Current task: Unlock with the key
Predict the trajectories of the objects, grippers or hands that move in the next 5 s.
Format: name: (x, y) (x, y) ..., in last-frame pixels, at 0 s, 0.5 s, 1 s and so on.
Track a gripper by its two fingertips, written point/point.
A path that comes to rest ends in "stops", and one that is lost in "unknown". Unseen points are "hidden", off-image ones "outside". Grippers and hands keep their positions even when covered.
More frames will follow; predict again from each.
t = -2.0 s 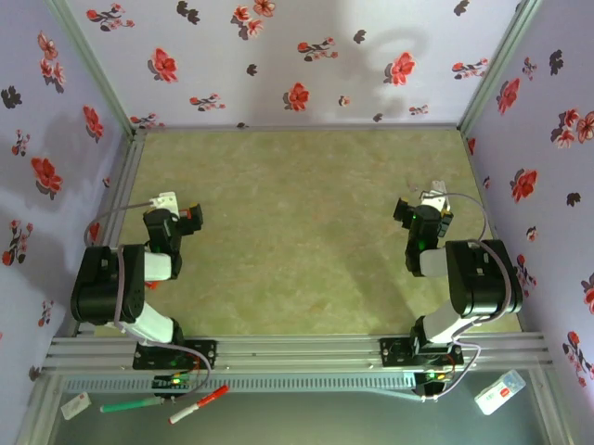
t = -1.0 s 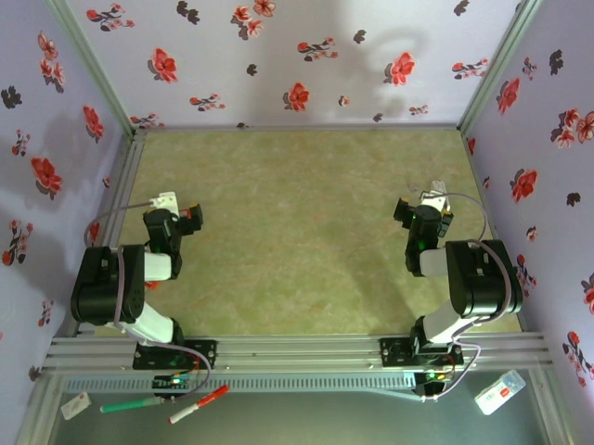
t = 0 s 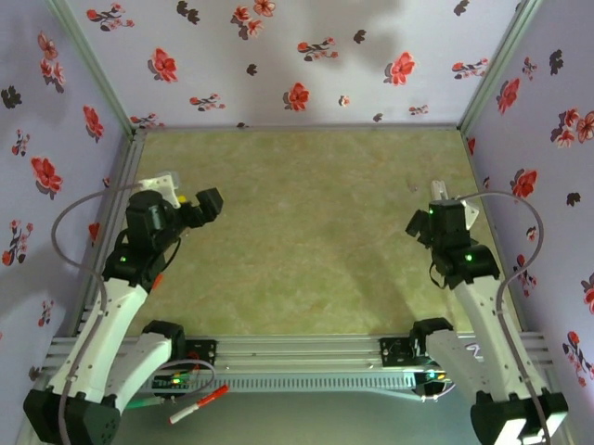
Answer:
robot's left gripper: (185, 198)/(216, 191) (213, 213)/(242, 211) (213, 213)/(242, 211) (213, 213)/(242, 211) (214, 215)/(243, 212) stops
robot's right gripper: (423, 221)/(456, 240) (471, 259)/(494, 287) (484, 281)/(500, 302) (484, 290)/(497, 307) (484, 297)/(495, 310) (484, 301)/(491, 309) (485, 303)/(489, 308) (480, 299)/(484, 303) (472, 274)/(477, 281) (470, 260)/(483, 276) (463, 265)/(477, 280)

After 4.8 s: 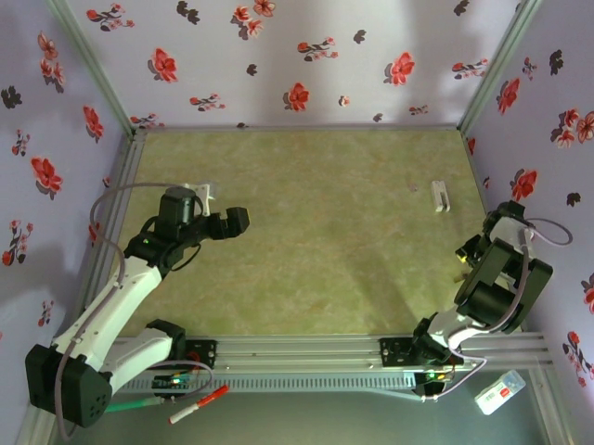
small metal key: (462, 277) (462, 277) (462, 274) (462, 270) (462, 268) stops

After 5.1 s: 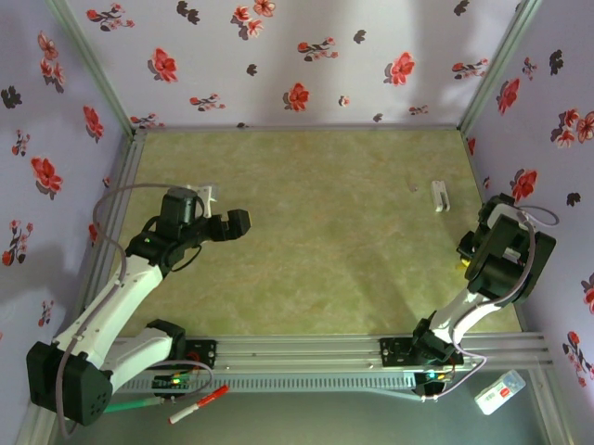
small metal key: (462, 264) (460, 262) hidden (334, 191) (329, 191) (325, 199) (322, 204) (322, 204) (314, 203) (309, 200) (306, 196)
robot's left gripper: (218, 220)/(247, 217) (218, 220)/(247, 217) (260, 215)/(283, 208) (307, 197)/(312, 176) (325, 205)/(326, 181) (331, 199)/(328, 178) (323, 193)/(321, 179) (319, 191)/(319, 186) (314, 191)/(314, 190) (307, 161)/(307, 161) (310, 175)/(310, 175)
robot's right gripper: (468, 265)/(471, 267) (467, 263)/(468, 264) (407, 178)/(407, 179) (342, 182)/(343, 182) (332, 185)/(333, 185) (322, 194)/(322, 195) (328, 202)/(328, 203) (328, 202)/(328, 203) (326, 204)/(327, 204) (339, 197)/(351, 202) (312, 198)/(322, 200)

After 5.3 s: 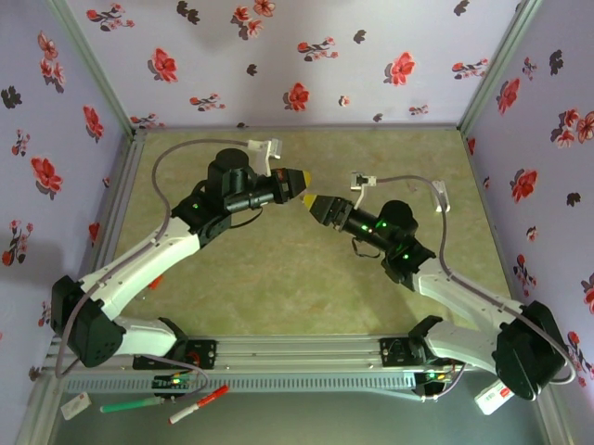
small metal key: (305, 194) (304, 196) (303, 198) hidden hidden hidden hidden hidden hidden (347, 234) (326, 243)
red padlock: hidden hidden hidden hidden (184, 221) (184, 221) (184, 221) (187, 221) hidden hidden (304, 234)
robot's left gripper: (310, 177)/(310, 177) (310, 179)/(310, 179) (310, 179)/(310, 179) (253, 176)/(277, 167) (167, 198)/(198, 189) (167, 215)/(192, 210) (172, 221)/(193, 217) (181, 219)/(192, 217) (226, 195)/(237, 196) (289, 208)/(293, 221) (308, 230)/(307, 244)
robot's right gripper: (306, 198)/(315, 199) (300, 198)/(303, 198) (301, 197)/(302, 197) (306, 204)/(307, 204) (311, 225)/(312, 225) (318, 229)/(319, 229) (321, 232)/(322, 232) (324, 233)/(325, 233) (354, 232)/(355, 232) (349, 235)/(350, 235) (329, 246)/(330, 246)

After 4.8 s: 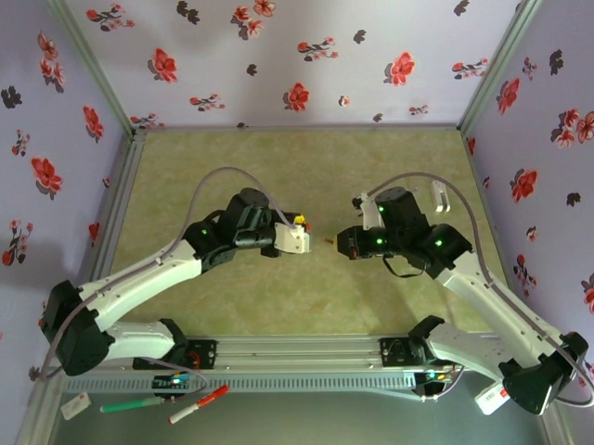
small metal key: (331, 242) (323, 244) (322, 244) (323, 245) (322, 248) (320, 247) (319, 247) (318, 247) hidden hidden (316, 248)
red padlock: (301, 228) (306, 237) (308, 238) (309, 238) (309, 238) (309, 238) (308, 238) (307, 241) hidden hidden (303, 248)
robot's left gripper: (304, 224)/(304, 238) (311, 233)/(309, 247) (311, 234)/(310, 248) (312, 234)/(311, 248) (313, 234)/(311, 248) (312, 235)/(310, 249) (310, 236)/(308, 250) (311, 237)/(309, 251) (311, 245)/(309, 259) (310, 249)/(310, 263) (309, 251)/(309, 265)
robot's right gripper: (335, 243)/(337, 243) (327, 244)/(328, 243) (326, 246)/(327, 246) (328, 246)/(329, 246) (325, 250)/(326, 249) (324, 249)/(325, 249) (323, 248)/(324, 248) (322, 247)/(322, 247) (318, 254)/(319, 254) stops

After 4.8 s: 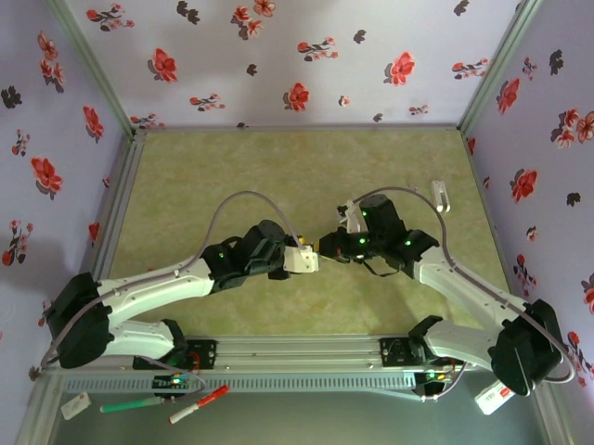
small metal key: (316, 248) hidden (324, 236) (318, 213) (308, 193) (307, 185) (311, 185) (312, 186) (313, 187) hidden hidden
red padlock: (303, 248) hidden (313, 238) (309, 220) (306, 204) (309, 198) (312, 199) (313, 200) (314, 201) (311, 206) (309, 213)
robot's left gripper: (307, 246)/(307, 260) (311, 256)/(311, 270) (316, 234)/(318, 247) (317, 218)/(321, 229) (296, 186)/(306, 196) (308, 189)/(316, 196) (313, 192)/(321, 198) (313, 194)/(321, 199) (312, 195)/(321, 200) (308, 188)/(317, 195) (304, 205)/(311, 215)
robot's right gripper: (314, 250)/(315, 251) (315, 259)/(316, 258) (320, 238)/(321, 238) (324, 221)/(326, 227) (362, 205)/(377, 222) (320, 232)/(336, 229) (313, 225)/(325, 221) (309, 222)/(311, 221) (307, 230)/(308, 229) (326, 233)/(356, 230) (352, 230)/(384, 233)

